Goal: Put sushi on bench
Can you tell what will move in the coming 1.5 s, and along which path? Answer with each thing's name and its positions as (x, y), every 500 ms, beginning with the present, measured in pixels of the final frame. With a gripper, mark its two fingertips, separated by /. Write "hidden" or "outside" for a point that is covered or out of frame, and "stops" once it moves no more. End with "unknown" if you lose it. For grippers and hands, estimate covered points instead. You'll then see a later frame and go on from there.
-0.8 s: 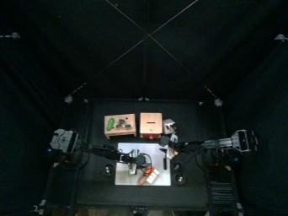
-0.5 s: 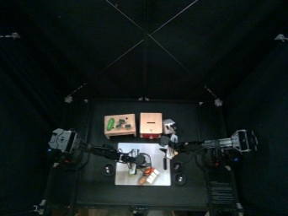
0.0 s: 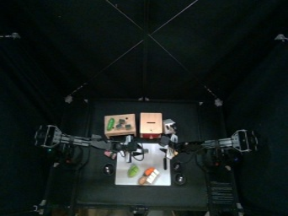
robot's left gripper: (143, 147)/(142, 154) (135, 123)/(136, 130) (130, 117)/(132, 123) (129, 118)/(132, 124)

